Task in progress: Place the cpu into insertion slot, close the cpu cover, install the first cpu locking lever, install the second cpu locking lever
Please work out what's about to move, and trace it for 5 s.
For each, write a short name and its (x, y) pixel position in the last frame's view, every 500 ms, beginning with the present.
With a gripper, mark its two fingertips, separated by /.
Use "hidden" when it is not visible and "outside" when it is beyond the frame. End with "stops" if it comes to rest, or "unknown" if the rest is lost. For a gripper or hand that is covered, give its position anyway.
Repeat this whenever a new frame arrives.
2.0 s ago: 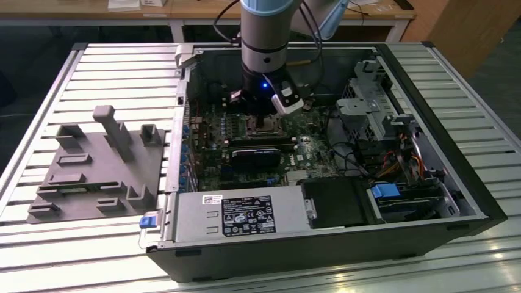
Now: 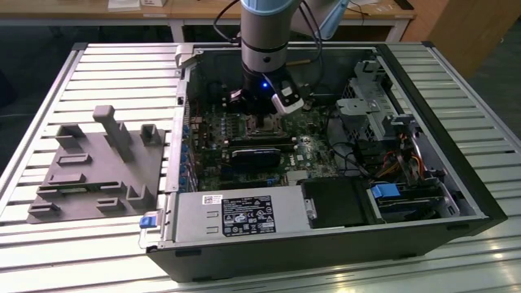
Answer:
gripper: (261, 123)/(261, 123) (262, 122)/(262, 122) (266, 121)/(266, 121) (266, 118)/(266, 118) (266, 115)/(266, 115) (267, 112)/(267, 112) (267, 111)/(267, 111) (267, 111)/(267, 111) (267, 111)/(267, 111) (265, 111)/(265, 111) (257, 111)/(257, 111)

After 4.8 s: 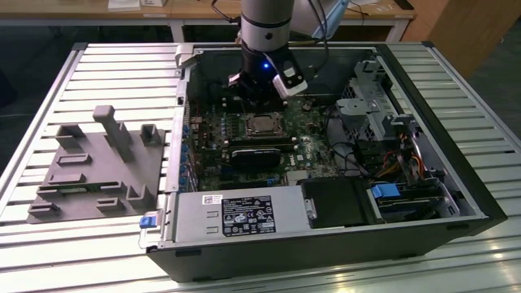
gripper: (260, 111)/(260, 111) (252, 111)/(251, 111) (243, 112)/(243, 112) (239, 111)/(239, 111) (238, 108)/(237, 108) (237, 105)/(237, 105) (236, 102)/(236, 102) (237, 99)/(236, 99) (236, 97)/(236, 97) (236, 96)/(236, 96) (244, 96)/(244, 96)

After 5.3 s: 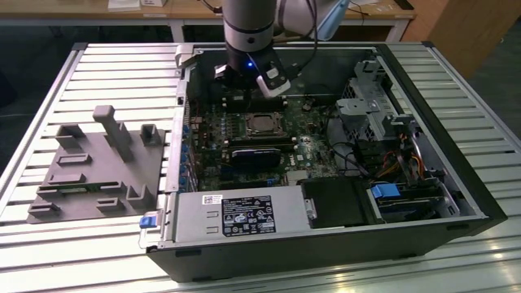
gripper: (249, 96)/(249, 96) (257, 96)/(257, 96) (261, 96)/(261, 96) (261, 96)/(261, 96) (265, 95)/(265, 96) (267, 96)/(267, 96) stops

